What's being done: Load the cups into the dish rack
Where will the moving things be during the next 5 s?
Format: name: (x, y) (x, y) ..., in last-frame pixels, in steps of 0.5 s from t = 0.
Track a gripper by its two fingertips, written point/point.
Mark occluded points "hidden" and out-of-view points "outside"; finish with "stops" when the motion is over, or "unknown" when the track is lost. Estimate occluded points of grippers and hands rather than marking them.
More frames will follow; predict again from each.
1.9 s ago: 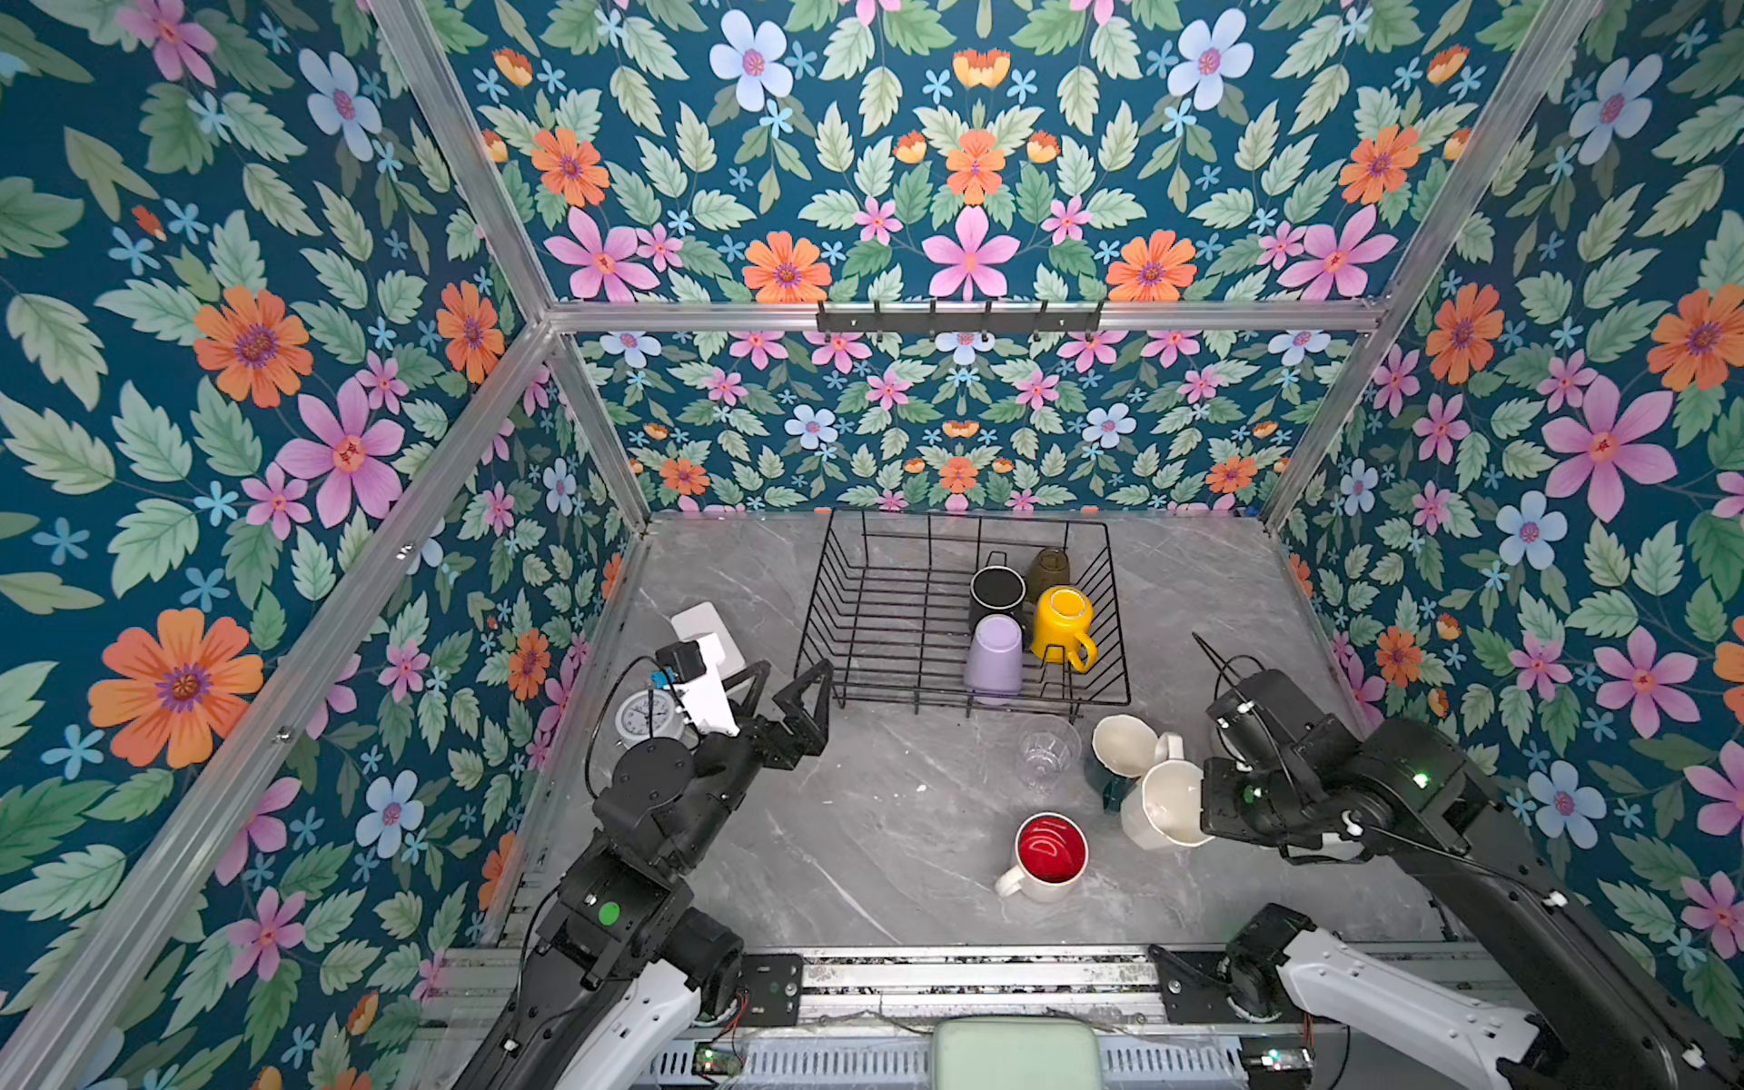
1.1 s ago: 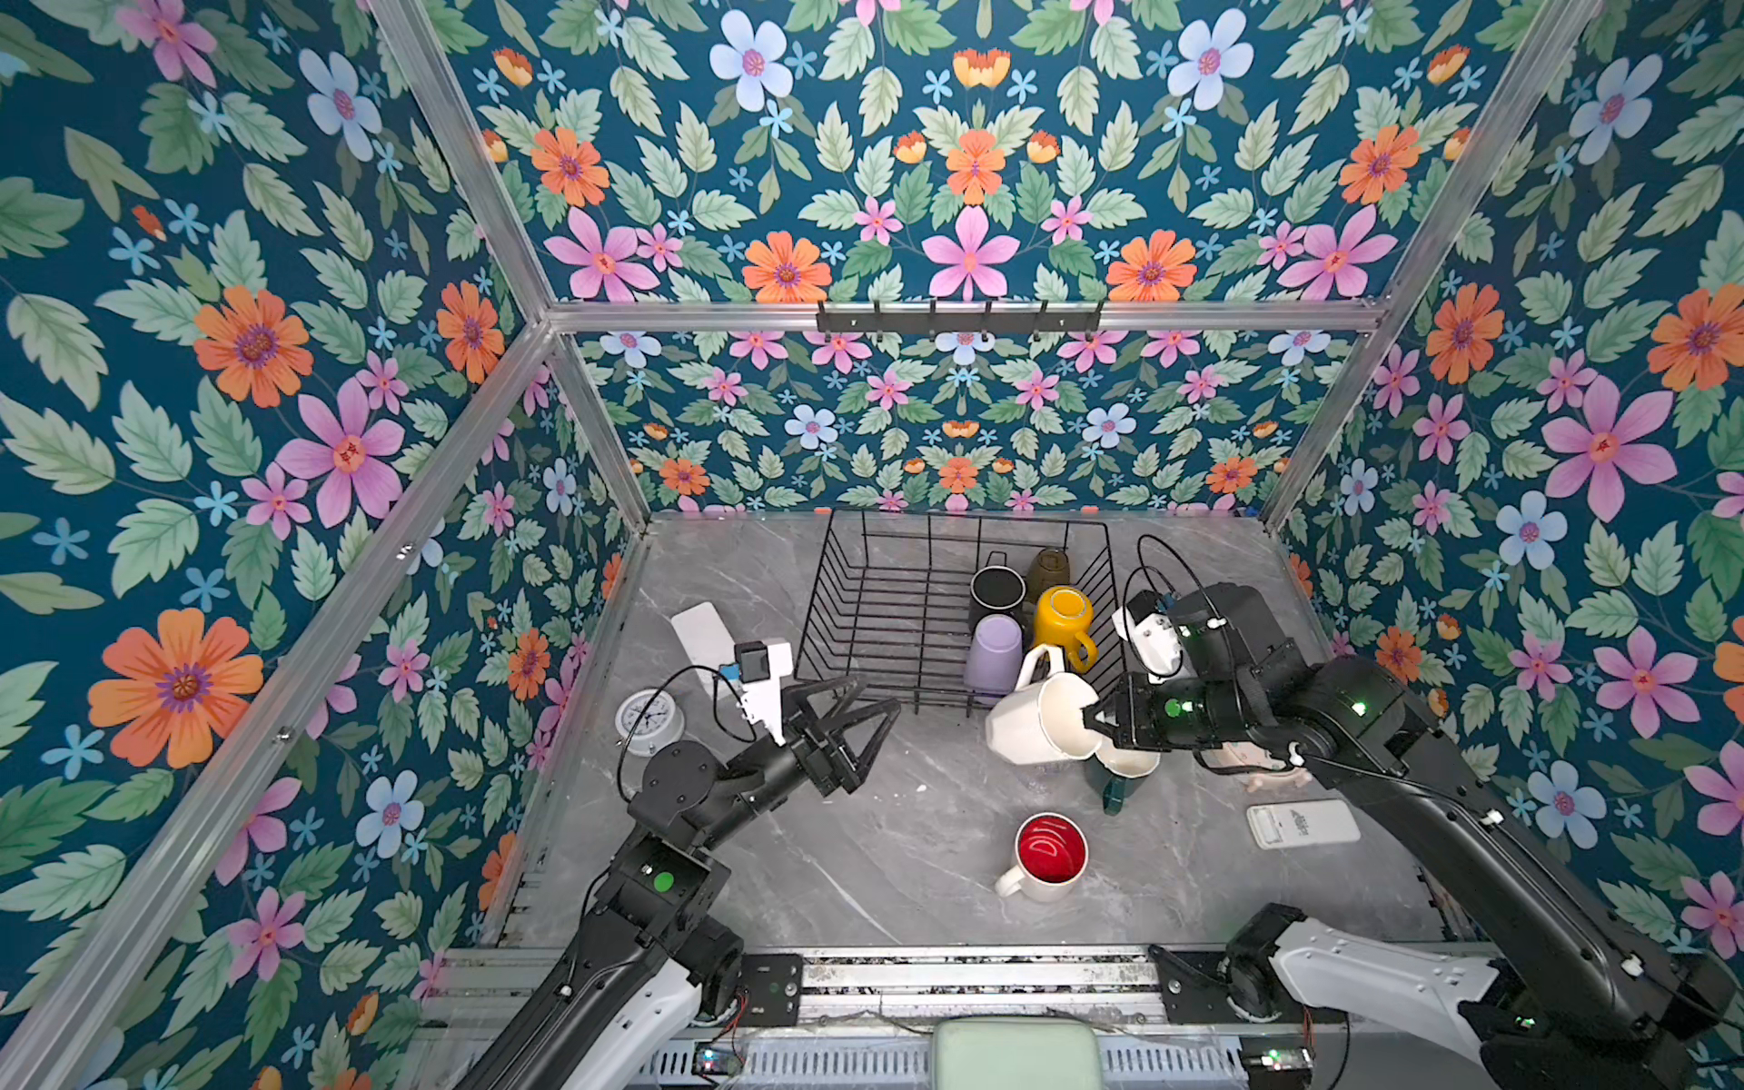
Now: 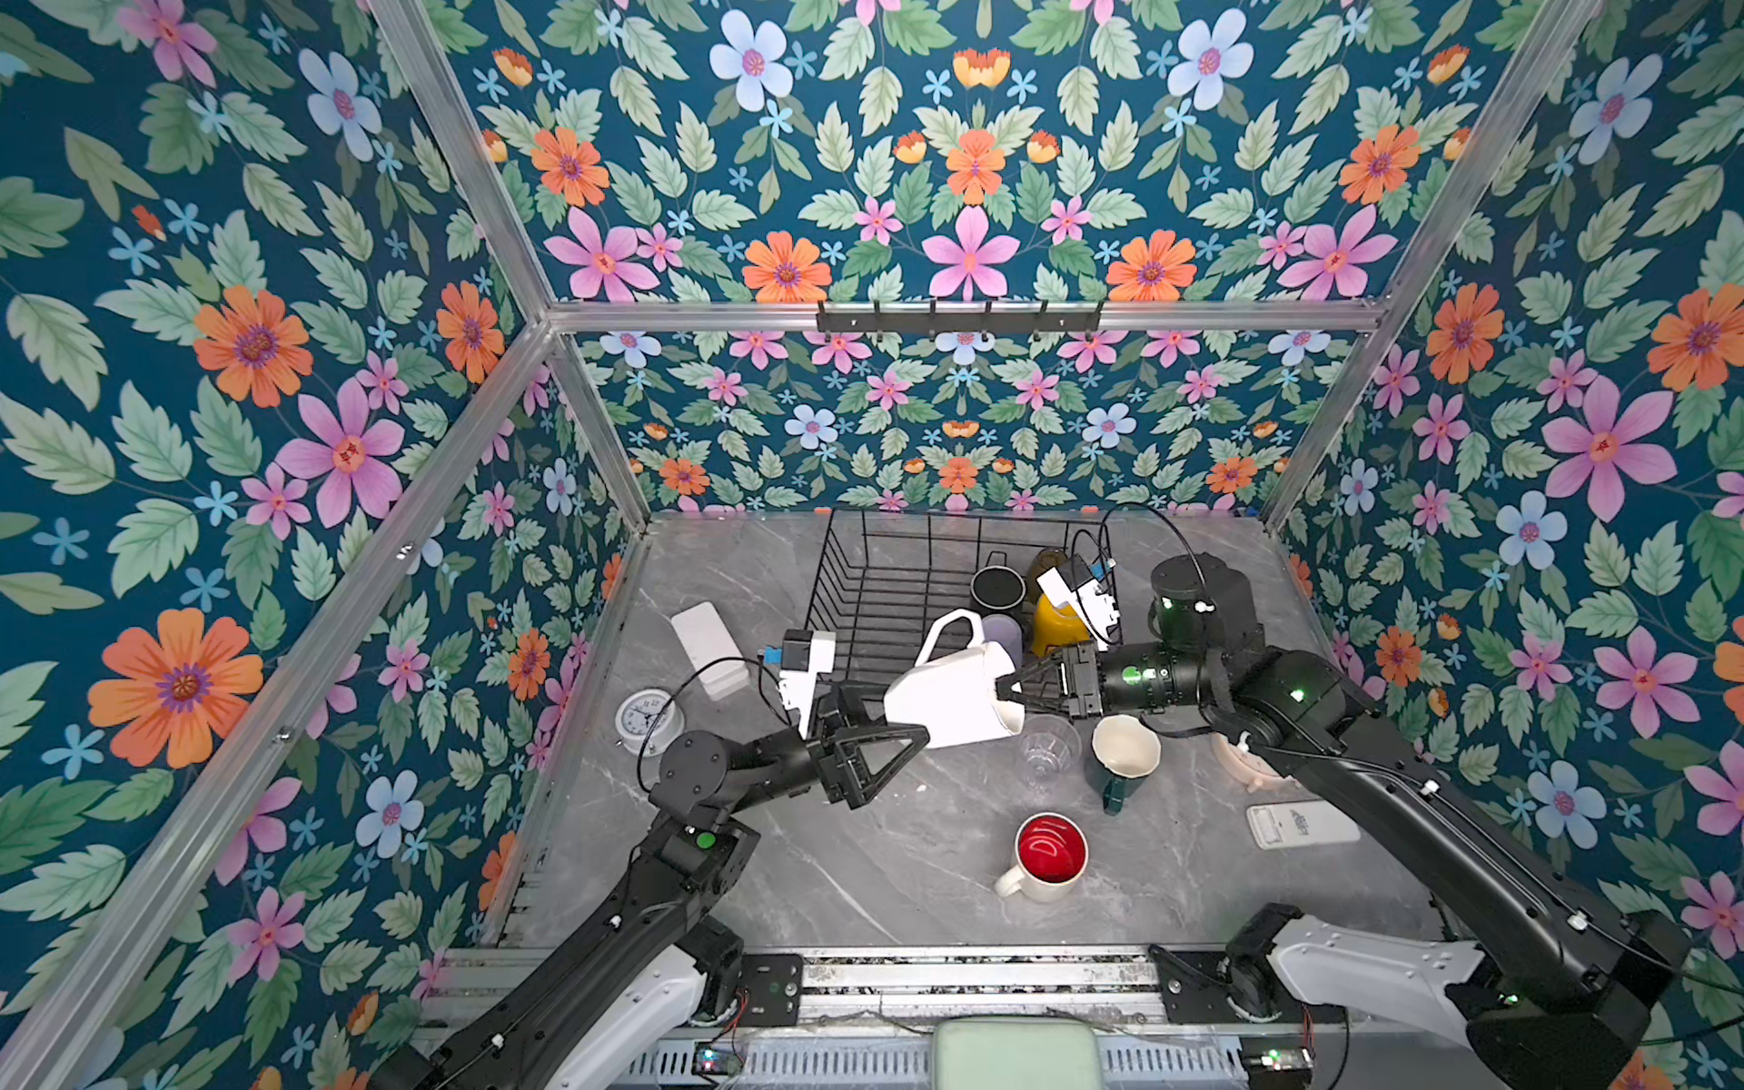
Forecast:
white mug: (951, 695) (933, 700) (916, 706) (910, 706) (910, 706) (912, 697) (912, 665) (904, 603) (890, 573) (882, 574) (874, 576)
robot's left gripper: (918, 689)/(925, 729) (923, 691)/(925, 732) (924, 695)/(923, 737) (925, 700)/(923, 736) (925, 701)/(922, 737) (923, 702)/(921, 739) (912, 662)/(931, 691) (887, 611)/(933, 620) (858, 562)/(910, 572) (849, 565)/(897, 580) (847, 569)/(890, 587)
robot's right gripper: (999, 688)/(1000, 688) (974, 693)/(975, 693) (957, 694)/(958, 695) (950, 698)/(950, 698) (950, 698)/(951, 698) (960, 686)/(966, 688) (1040, 667)/(1069, 671) (1086, 682)/(1132, 685) (1096, 700)/(1144, 700) (1101, 718)/(1149, 719) (1100, 727)/(1145, 732)

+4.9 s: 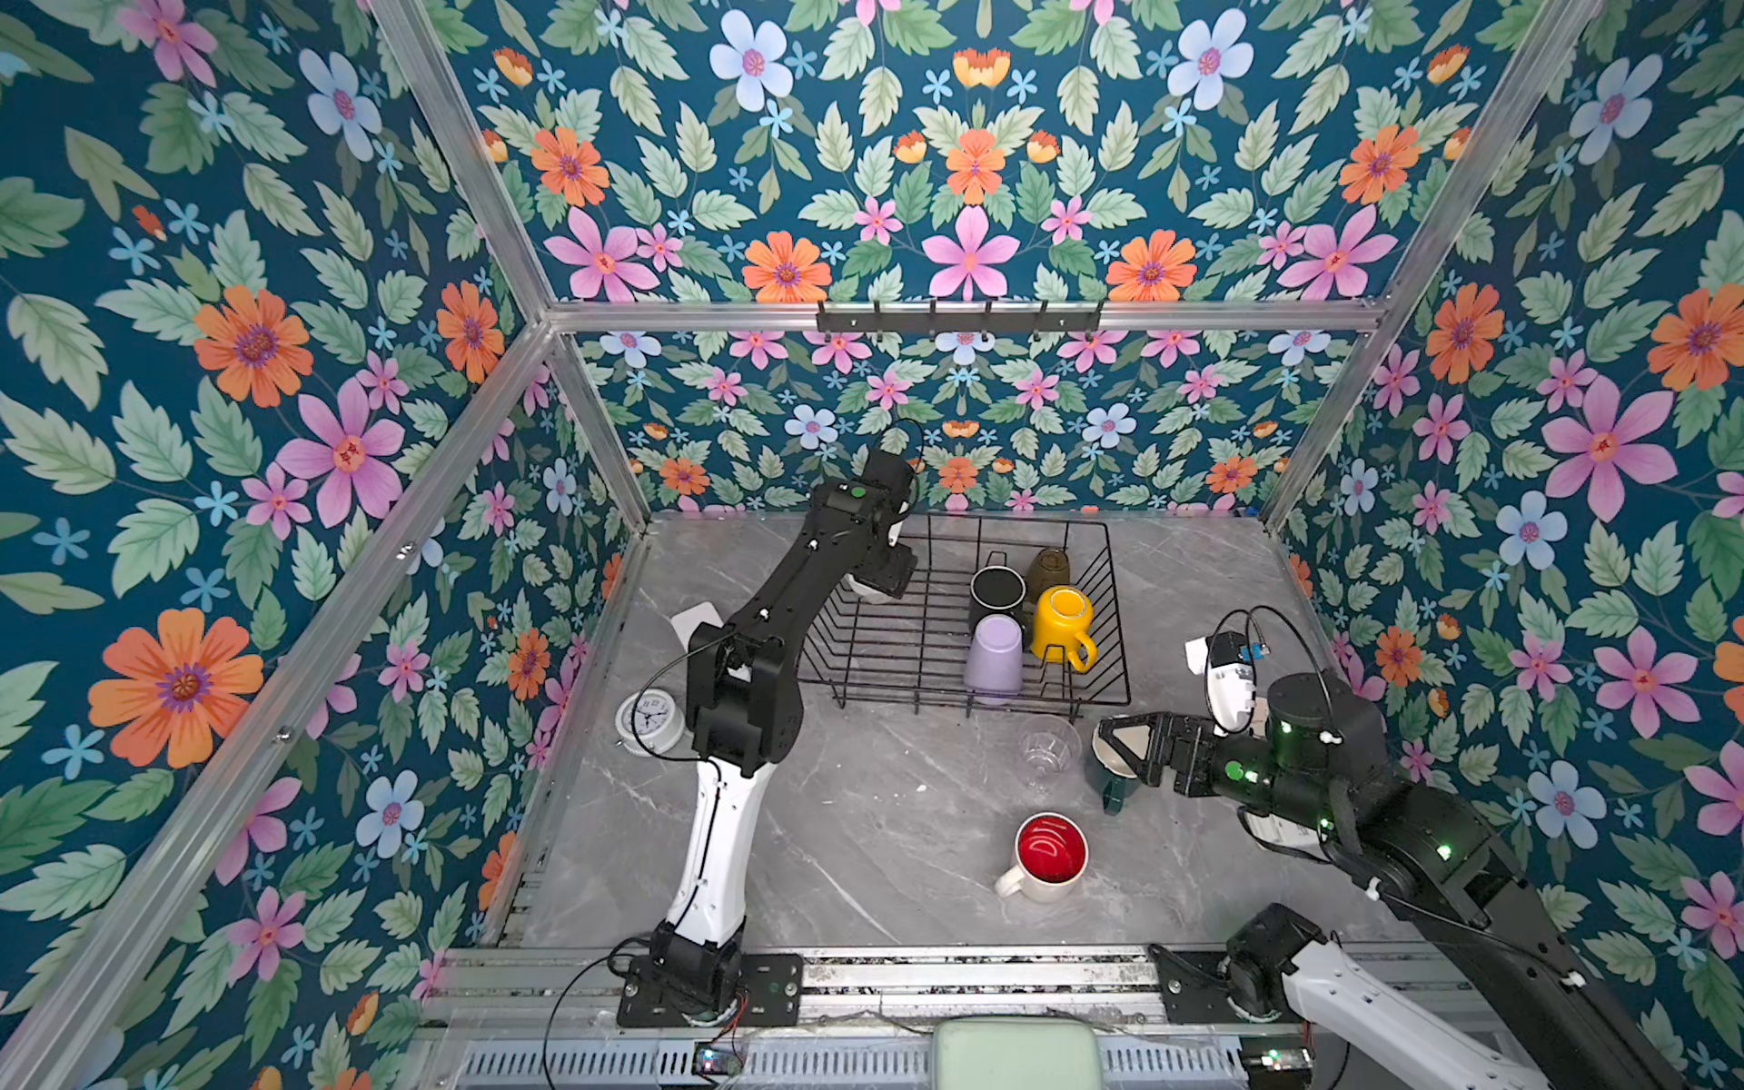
robot's left gripper: (850, 566)/(894, 584) (847, 581)/(889, 599) (846, 582)/(889, 600) (843, 578)/(893, 598) (845, 560)/(902, 579) (825, 507)/(894, 520) (778, 554)/(853, 559) (750, 583)/(826, 584) (745, 591)/(821, 591) (746, 602)/(821, 602) (800, 611)/(860, 616)
robot's right gripper: (1100, 727)/(1146, 731) (1096, 729)/(1139, 736) (1096, 730)/(1139, 737) (1095, 729)/(1139, 737) (1116, 728)/(1171, 739) (1150, 745)/(1191, 756) (1141, 755)/(1168, 762) (1142, 748)/(1158, 753) (1155, 755)/(1160, 756) (1175, 762)/(1180, 763) (1182, 732)/(1186, 733)

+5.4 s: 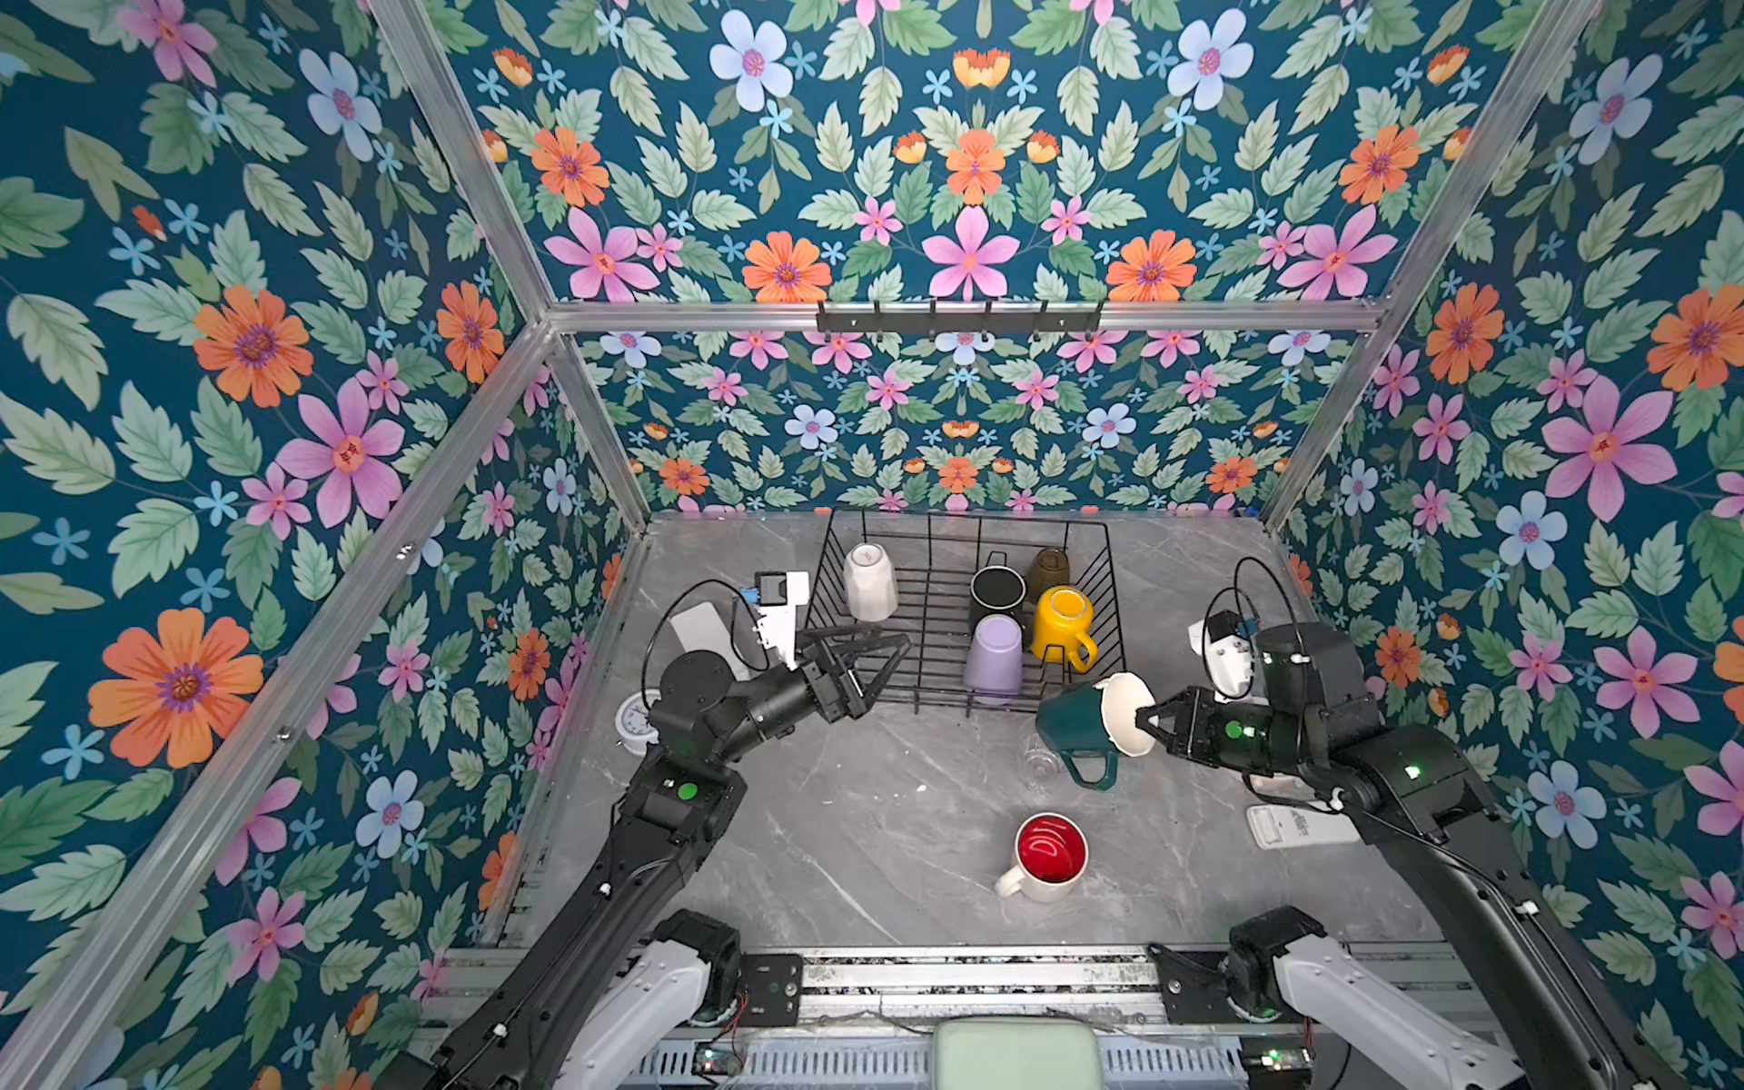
dark green mug: (1095, 722) (1044, 695) (1000, 689) (969, 689) (940, 688) (910, 687) (904, 685) (898, 684) (903, 684) (911, 660) (909, 600)
robot's left gripper: (874, 625)/(905, 638) (911, 645)/(916, 665) (917, 655)/(911, 680) (918, 659)/(911, 686) (917, 661)/(909, 690) (917, 663)/(906, 693) (917, 667)/(903, 697) (915, 668)/(903, 693) (918, 661)/(905, 686) (921, 649)/(914, 673) (894, 594)/(928, 603)
robot's right gripper: (1138, 717)/(1141, 718) (1091, 688)/(1093, 689) (1047, 674)/(1048, 675) (1022, 668)/(1023, 669) (992, 665)/(994, 665) (959, 665)/(960, 665) (942, 662)/(943, 662) (937, 660)/(939, 660) (943, 656)/(945, 657) (991, 640)/(1004, 643) (1080, 669)/(1122, 673)

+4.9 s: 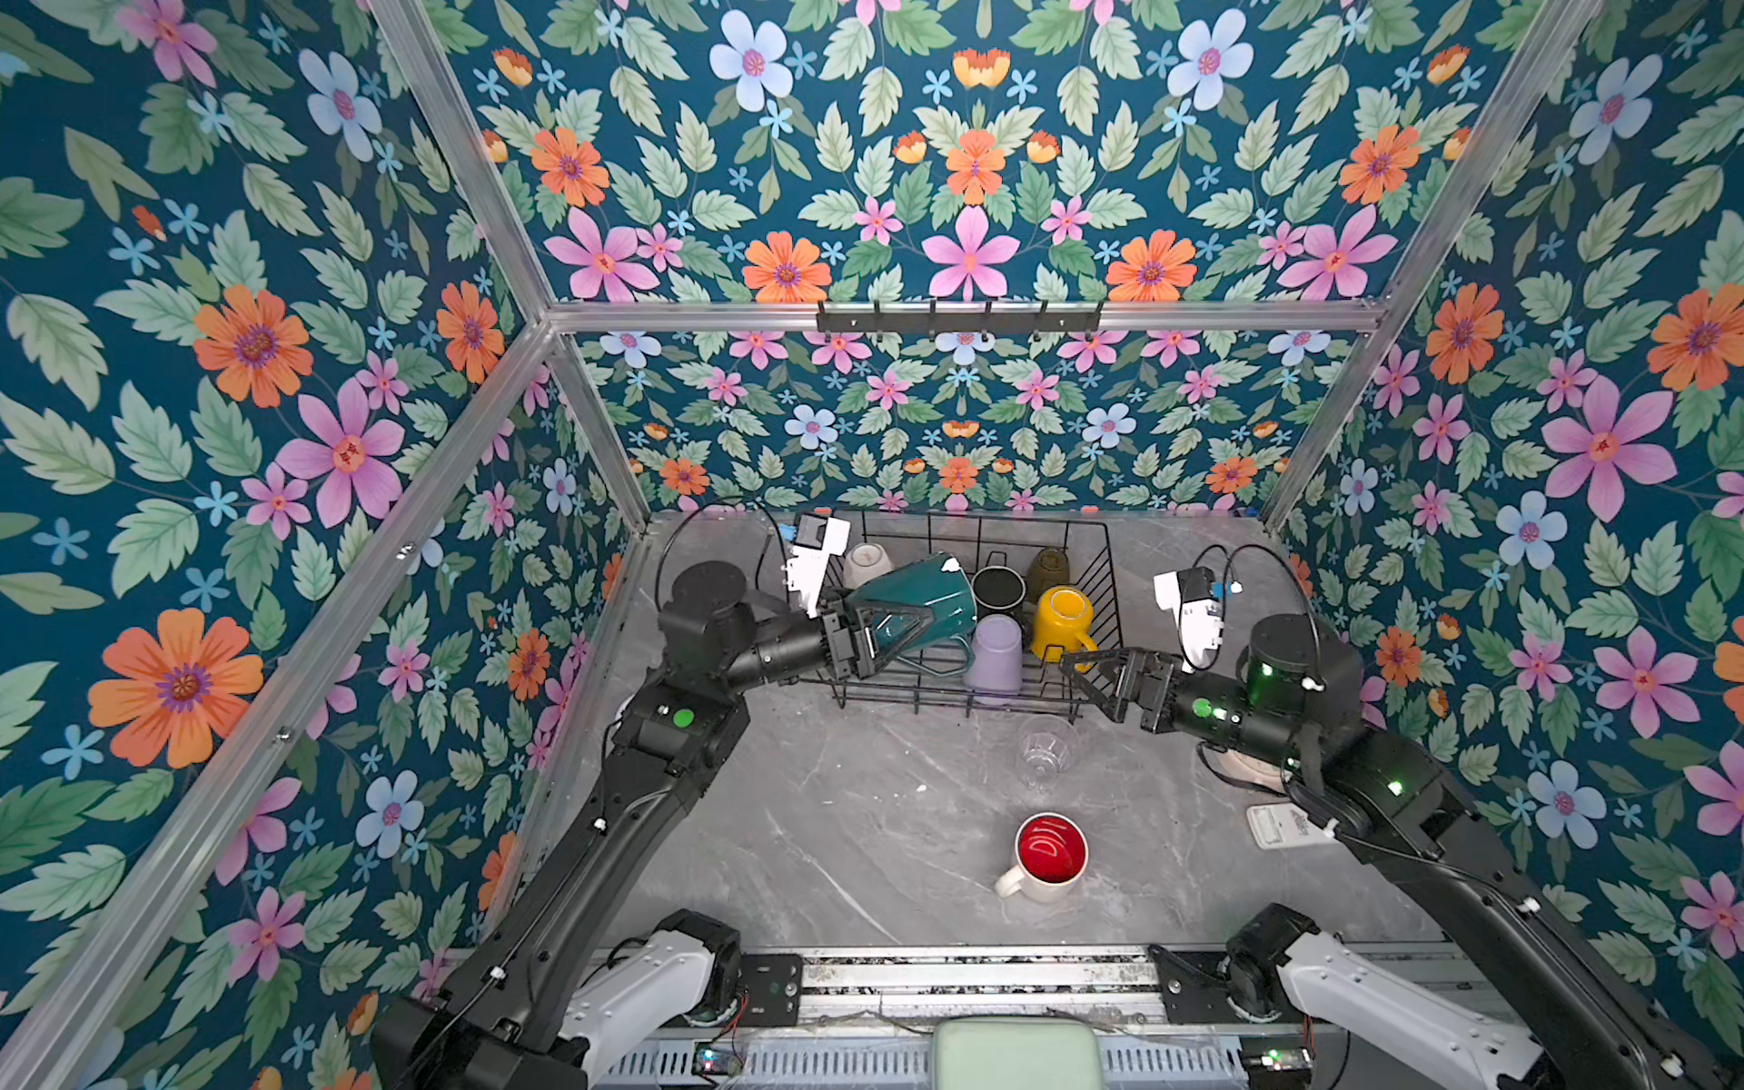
robot's left gripper: (905, 599)/(930, 612) (869, 587)/(916, 591) (869, 560)/(922, 568) (887, 564)/(937, 579) (899, 573)/(946, 590) (905, 580)/(950, 597) (908, 587)/(951, 604) (908, 586)/(952, 604) (904, 586)/(955, 607) (899, 560)/(957, 580) (845, 542)/(918, 553)
robot's right gripper: (1062, 660)/(1097, 664) (1095, 678)/(1144, 681) (1100, 693)/(1151, 695) (1107, 709)/(1158, 711) (1106, 717)/(1157, 721) (1111, 721)/(1160, 726) (1113, 723)/(1161, 727) (1113, 724)/(1161, 728) (1111, 724)/(1161, 730) (1106, 737)/(1159, 745) (1092, 757)/(1137, 763)

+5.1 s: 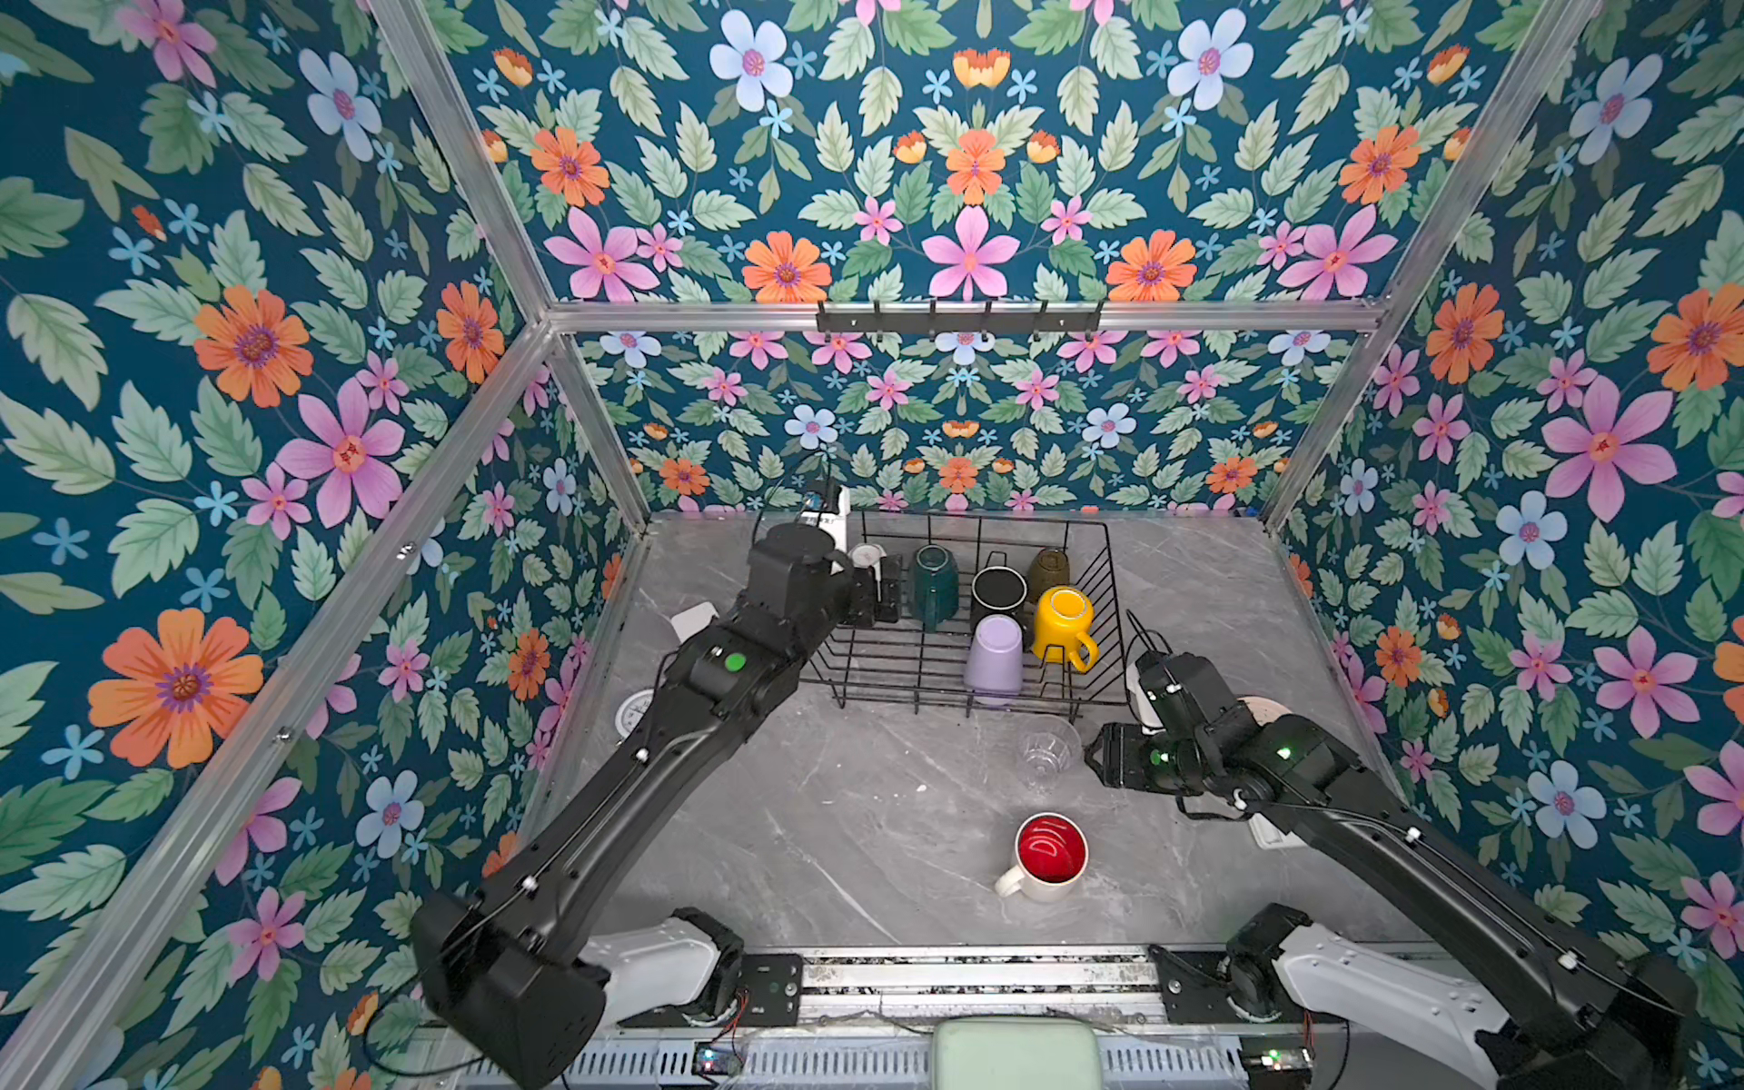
clear glass cup: (1044, 755) (1044, 755) (1044, 755) (1044, 757) (1057, 728) (1021, 701) (985, 687) (956, 690) (935, 693) (923, 695) (918, 695)
robot's left gripper: (825, 552)/(900, 560) (761, 614)/(838, 610) (738, 637)/(812, 627) (748, 639)/(821, 631) (819, 635)/(880, 651) (913, 658)/(940, 710) (927, 666)/(948, 720) (937, 667)/(950, 725) (943, 670)/(950, 730) stops
robot's right gripper: (1086, 758)/(1129, 763) (1067, 760)/(1104, 764) (1063, 760)/(1087, 762) (1075, 759)/(1079, 760) (1093, 735)/(1097, 735) (1052, 700)/(1054, 700) (1018, 692)/(1019, 693) (986, 701)/(987, 701) (967, 698)/(968, 698) (954, 702)/(954, 703) (950, 701)/(950, 702)

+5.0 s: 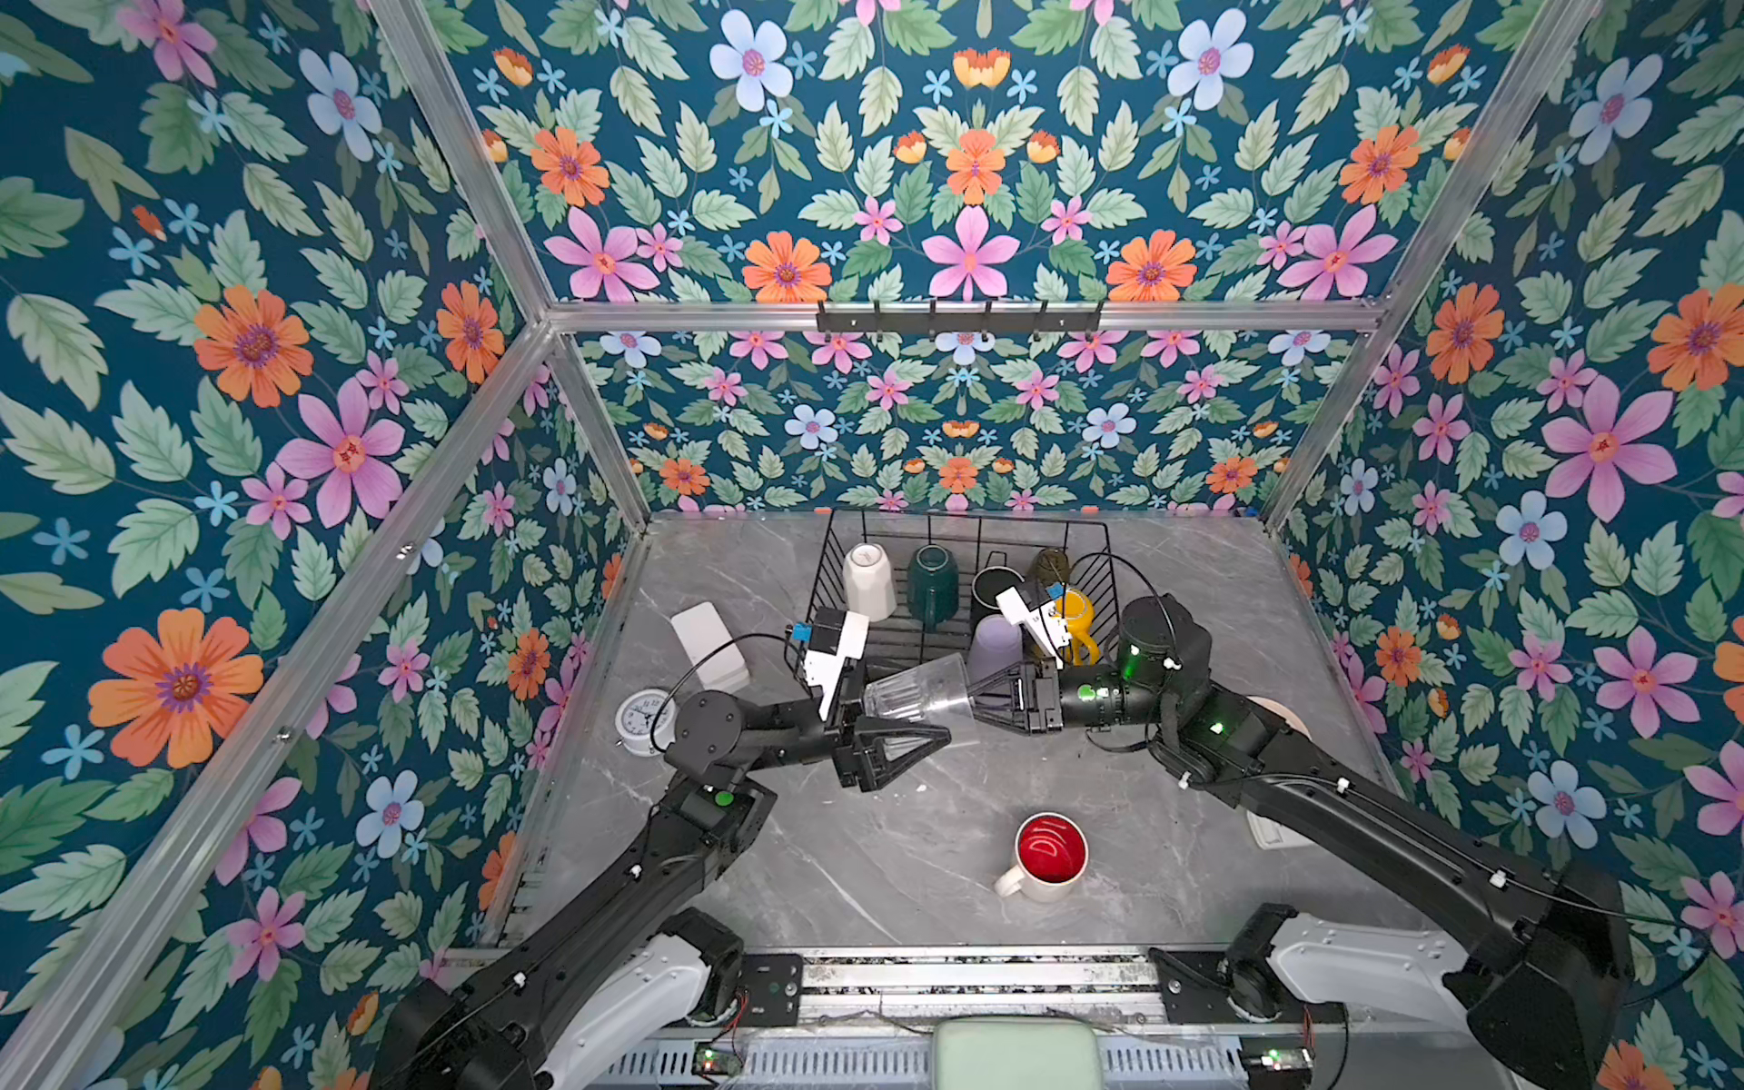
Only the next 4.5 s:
clear glass cup: (918, 695) (918, 692) (913, 646) (896, 606) (871, 615) (864, 631) (861, 640) stops
robot's left gripper: (947, 682)/(948, 727) (944, 680)/(946, 728) (921, 631)/(949, 667) (881, 606)/(931, 621) (850, 620)/(899, 636) (842, 640)/(887, 658) (839, 650)/(883, 667) (839, 652)/(882, 668) (834, 641)/(890, 661) (836, 584)/(900, 602)
robot's right gripper: (950, 702)/(950, 702) (964, 695)/(967, 697) (1061, 683)/(1086, 689) (1089, 692)/(1128, 698) (1094, 705)/(1136, 712) (1093, 710)/(1137, 716) (1087, 713)/(1133, 719) (1087, 714)/(1133, 719) (1090, 722)/(1138, 728) (1083, 780)/(1124, 779)

